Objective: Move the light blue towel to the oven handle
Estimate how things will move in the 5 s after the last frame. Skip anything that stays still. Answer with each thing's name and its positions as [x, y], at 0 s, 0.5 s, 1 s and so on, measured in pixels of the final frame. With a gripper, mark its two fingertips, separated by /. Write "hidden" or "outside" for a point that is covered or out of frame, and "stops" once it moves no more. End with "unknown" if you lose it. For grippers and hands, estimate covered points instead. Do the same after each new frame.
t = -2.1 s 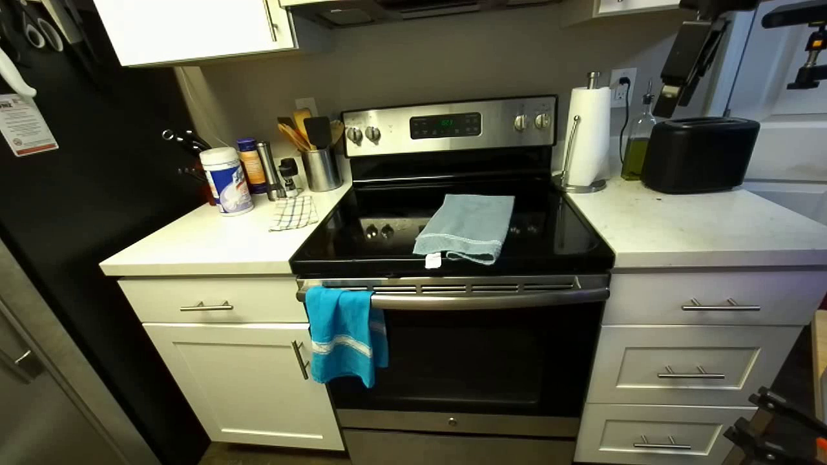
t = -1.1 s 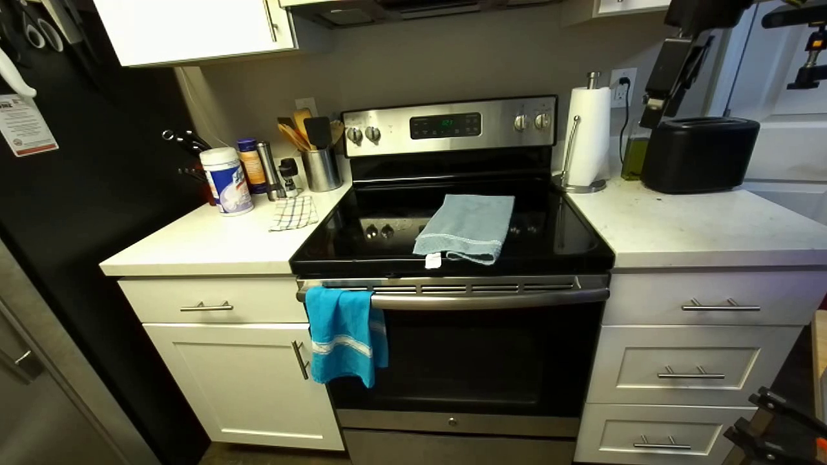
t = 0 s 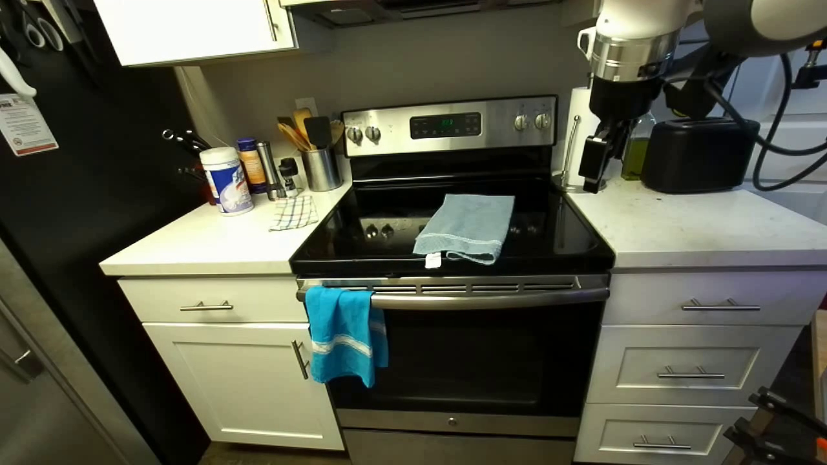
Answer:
gripper: [613, 158]/[591, 189] [575, 177]/[557, 213] [546, 189]/[532, 226] [539, 197]/[525, 232] [537, 198]/[521, 233] [493, 226]/[472, 260] [480, 240]/[459, 274] [477, 244]/[458, 278] [468, 224]/[452, 258] [459, 231]/[444, 265] [453, 229]/[438, 262]

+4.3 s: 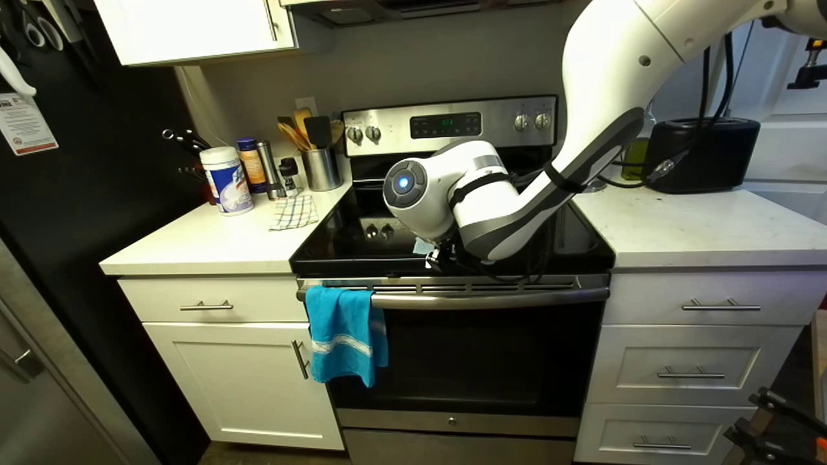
light blue towel: [467, 227] [467, 227] [467, 227] [467, 227] [467, 227] [466, 227] [465, 226] [466, 225] [468, 224] [473, 216] [478, 195]
gripper: [463, 225]/[448, 258] [456, 232]/[441, 265] [453, 227]/[437, 260] [456, 229]/[443, 263] [465, 227]/[453, 262] [465, 233]/[458, 254] [461, 240]/[460, 243] [462, 223]/[461, 226] [483, 202]/[482, 205] [490, 183]/[489, 185] [494, 150]/[492, 152]

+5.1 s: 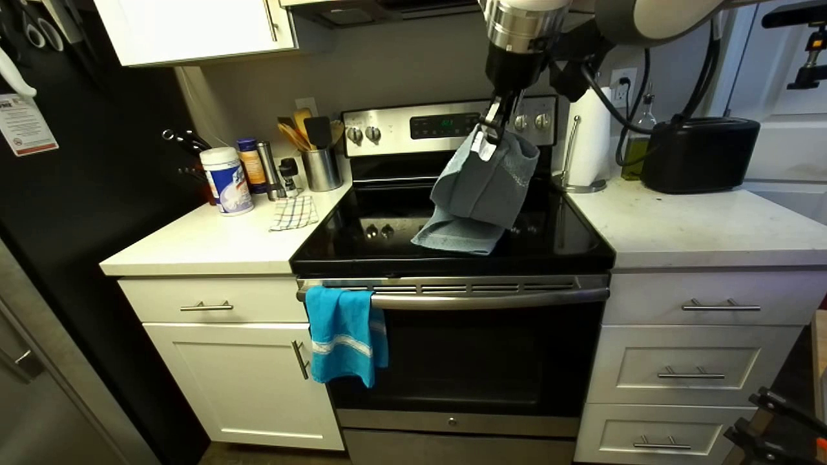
light blue towel: [479, 190] [479, 167] [482, 146] [487, 126] [488, 128] [513, 171] [526, 157] [532, 148] [534, 145] [531, 141] [525, 134]
gripper: [495, 140]/[493, 142] [495, 101]/[493, 103] [503, 60]/[501, 63] [512, 4]/[509, 6] outside outside outside outside outside outside outside

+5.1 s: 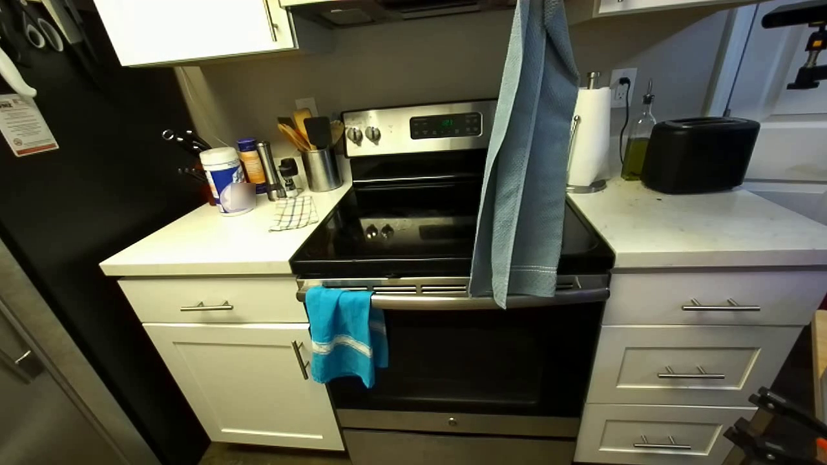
light blue towel: [525, 133] [520, 131] [505, 152] [491, 191] [478, 227] [465, 253] [450, 282] [447, 325] [452, 339] [455, 348] [453, 364]
gripper: outside outside outside [496, 58]/[494, 59] [486, 107]/[484, 108] [471, 137]/[469, 138] [443, 192]/[441, 195] [430, 281]/[429, 284] [449, 362]/[449, 365] [458, 391]/[458, 394] [448, 421]/[449, 426]

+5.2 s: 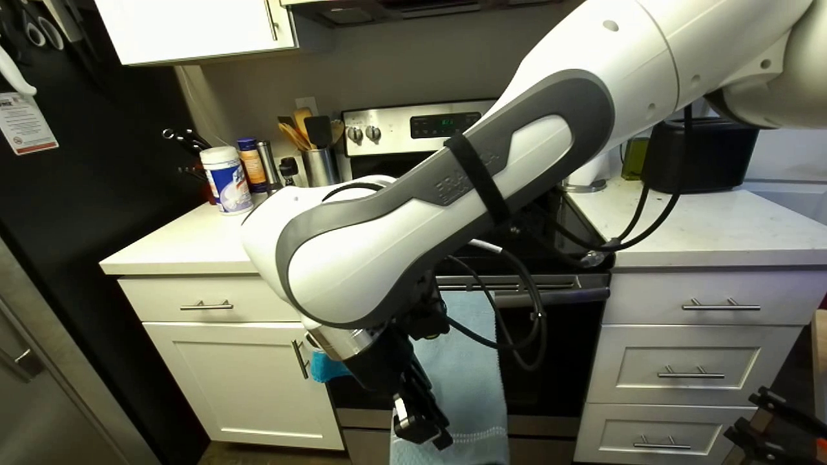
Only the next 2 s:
light blue towel: [451, 372] [449, 359] [447, 351] stops
gripper: [443, 425]/[446, 440] [435, 410]/[440, 451] [398, 370]/[391, 419] [407, 335]/[389, 379] [419, 317]/[394, 358]

